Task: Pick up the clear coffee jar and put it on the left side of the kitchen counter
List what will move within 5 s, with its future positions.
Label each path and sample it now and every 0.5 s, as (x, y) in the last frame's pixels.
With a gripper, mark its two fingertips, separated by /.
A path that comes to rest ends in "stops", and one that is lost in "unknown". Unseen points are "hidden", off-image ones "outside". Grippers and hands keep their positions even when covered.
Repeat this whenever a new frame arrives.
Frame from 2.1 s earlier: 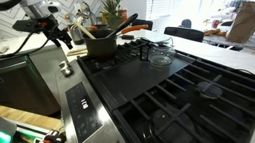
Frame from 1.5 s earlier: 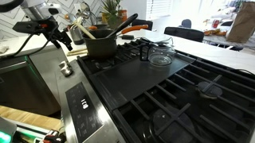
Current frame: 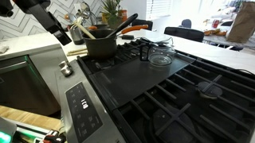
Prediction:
clear glass coffee jar with black handle: (159, 54) (159, 54) (159, 54) (159, 54) (159, 54) (159, 54) (159, 54) (160, 54) (159, 50) (158, 45) (149, 37)
gripper: (68, 44)/(70, 43) (70, 43)/(73, 42) (99, 42)/(100, 37) (125, 45)/(123, 36) (138, 42)/(135, 33) (142, 47)/(140, 38) (146, 51)/(144, 42) (148, 53)/(147, 47) (148, 53)/(147, 50) (149, 50)/(148, 47) (135, 39)/(134, 37)

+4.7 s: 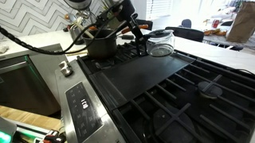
clear glass coffee jar with black handle: (158, 43) (140, 32) (122, 21) (108, 13) (107, 12) hidden hidden hidden hidden hidden (60, 12)
gripper: (144, 44)/(143, 42) (124, 35)/(122, 34) (102, 22)/(100, 22) (92, 6)/(89, 8) (92, 7)/(89, 8) outside outside outside outside outside (50, 3)/(45, 2)

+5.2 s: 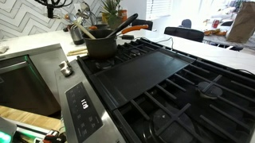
clear glass coffee jar with black handle: (60, 12) (63, 17) (63, 18) (64, 23) (67, 28) (70, 31) (71, 33) stops
gripper: (53, 10)/(48, 8) (57, 16)/(53, 15) (57, 17)/(53, 16) (57, 22)/(53, 21) (60, 27)/(56, 27) (64, 31)/(61, 31) (64, 33)/(61, 33) (66, 33)/(63, 33) (67, 33)/(62, 33) (67, 31)/(58, 32) (58, 26)/(47, 25)

